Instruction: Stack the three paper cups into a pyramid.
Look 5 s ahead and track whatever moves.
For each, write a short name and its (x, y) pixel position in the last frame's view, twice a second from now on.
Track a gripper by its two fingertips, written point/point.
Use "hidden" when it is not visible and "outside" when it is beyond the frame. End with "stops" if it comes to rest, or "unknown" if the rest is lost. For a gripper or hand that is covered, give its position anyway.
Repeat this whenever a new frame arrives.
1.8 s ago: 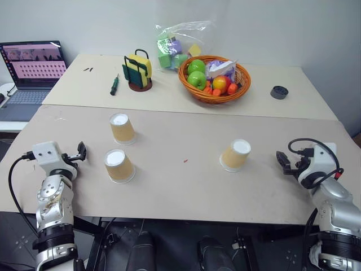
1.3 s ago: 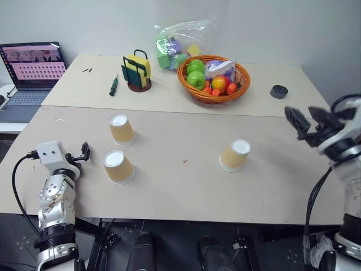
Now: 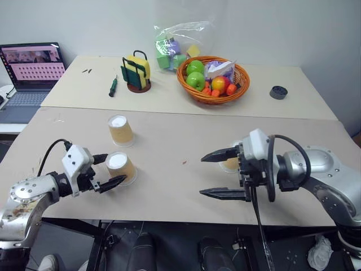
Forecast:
tan paper cup: (121, 169) (123, 170) (152, 157) (180, 149) (185, 149) stops
tan paper cup: (123, 129) (123, 129) (123, 129) (123, 129) (123, 129) (123, 129) (123, 129) (124, 128) (126, 127) (141, 134) (162, 145)
left gripper: (127, 176)/(110, 154) (133, 170)/(121, 153) (164, 154)/(154, 139) (193, 149)/(183, 132) (182, 119)/(165, 104) (127, 140)/(103, 141) (127, 139)/(104, 140) (130, 129)/(109, 129) (133, 118)/(113, 118) (151, 126)/(133, 121) (175, 138)/(159, 127)
right gripper: (199, 192)/(200, 160) (200, 188)/(202, 157) (200, 176)/(205, 147) (200, 169)/(206, 140) (199, 167)/(205, 139) (200, 164)/(206, 139) (197, 167)/(202, 141) (197, 165)/(203, 140) (197, 164)/(204, 139) (198, 162)/(205, 137) (200, 160)/(208, 135)

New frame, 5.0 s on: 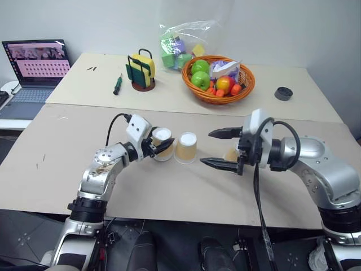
tan paper cup: (235, 156) (235, 156) (235, 156) (231, 155) (228, 154) (223, 143) (215, 118) (197, 106) (187, 115) (178, 123) (173, 127)
left gripper: (175, 138)/(159, 127) (176, 145)/(161, 128) (161, 130)/(148, 109) (163, 130)/(150, 109) (165, 130)/(151, 109) (167, 133)/(153, 111) (169, 135)/(156, 114) (169, 138)/(156, 117) (162, 142)/(148, 120) (154, 145)/(139, 123) (145, 145)/(127, 126)
right gripper: (200, 160)/(208, 135) (205, 158)/(214, 133) (253, 142)/(267, 124) (240, 148)/(252, 129) (227, 154)/(238, 135) (219, 145)/(228, 125) (213, 120)/(220, 95) (196, 108)/(201, 81) (186, 116)/(189, 91) (176, 124)/(177, 101) (184, 119)/(187, 98)

